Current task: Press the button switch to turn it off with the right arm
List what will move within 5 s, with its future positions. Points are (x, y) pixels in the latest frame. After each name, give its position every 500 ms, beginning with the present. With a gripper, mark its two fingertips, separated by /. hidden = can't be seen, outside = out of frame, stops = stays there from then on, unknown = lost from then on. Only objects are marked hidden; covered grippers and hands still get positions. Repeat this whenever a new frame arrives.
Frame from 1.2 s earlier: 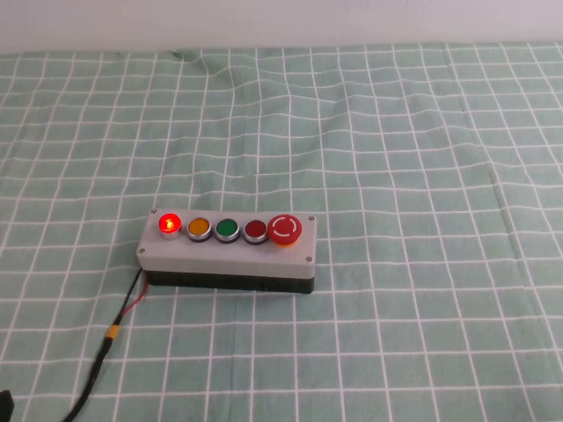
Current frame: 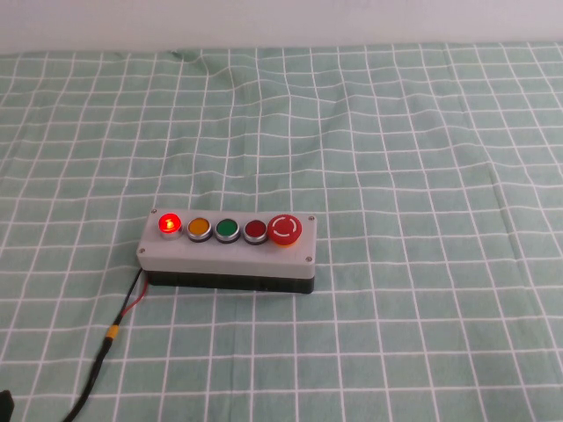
robot's right gripper: outside outside outside outside outside outside (351, 155)/(351, 155) (163, 170)/(163, 170) (162, 238)/(162, 238) (156, 187)/(156, 187) (164, 192)/(164, 192)

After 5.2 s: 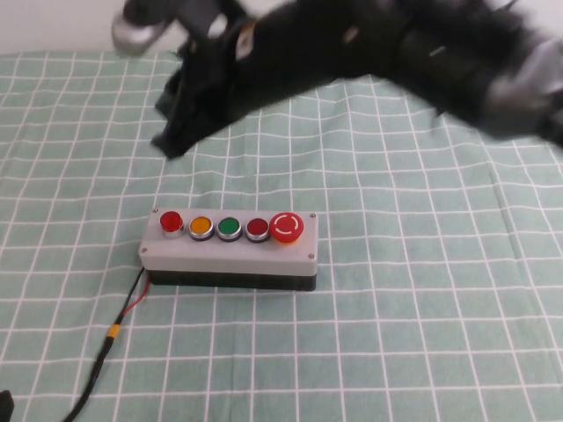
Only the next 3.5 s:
robot's right gripper: (161, 111)/(161, 111) (377, 103)/(377, 103) outside outside outside outside outside outside

